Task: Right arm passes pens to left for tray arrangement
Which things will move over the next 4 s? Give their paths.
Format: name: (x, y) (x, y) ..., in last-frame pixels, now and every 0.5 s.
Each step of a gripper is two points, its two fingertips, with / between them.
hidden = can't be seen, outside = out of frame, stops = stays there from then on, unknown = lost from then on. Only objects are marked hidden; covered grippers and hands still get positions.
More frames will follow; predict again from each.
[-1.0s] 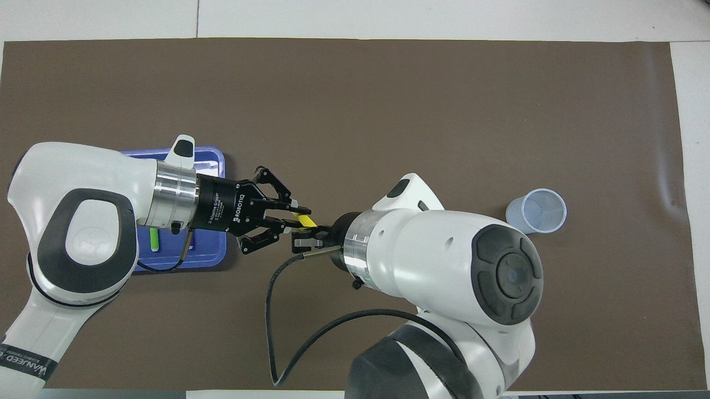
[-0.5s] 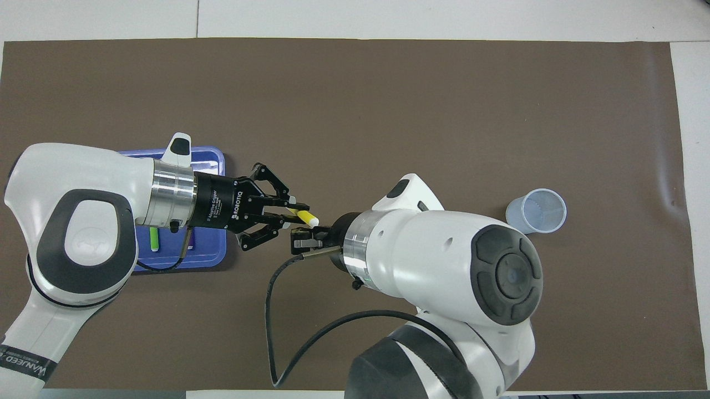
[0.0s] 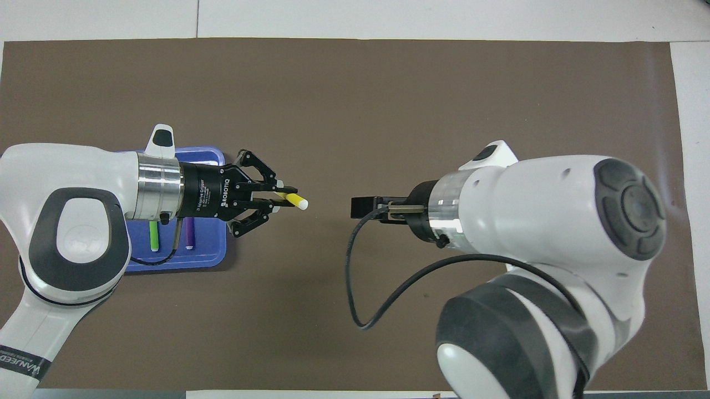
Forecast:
yellow pen: (292, 197) (210, 199) (134, 214) (117, 223) (120, 227) (127, 228) stops
robot's left gripper: (293, 189)/(291, 200) (211, 177)/(209, 186) (135, 203)/(130, 209) (118, 223)/(111, 225) (124, 227)/(117, 228) (132, 226)/(106, 230) (125, 215)/(85, 220) (103, 212)/(50, 217) (99, 222)/(38, 221)
robot's right gripper: (410, 215)/(360, 211) (551, 189)/(499, 190) (615, 193)/(561, 195) (628, 187)/(574, 188) (639, 181)/(584, 182) (653, 169)/(597, 170) (675, 176)/(617, 174) (706, 193)/(642, 190) (704, 193)/(641, 190)

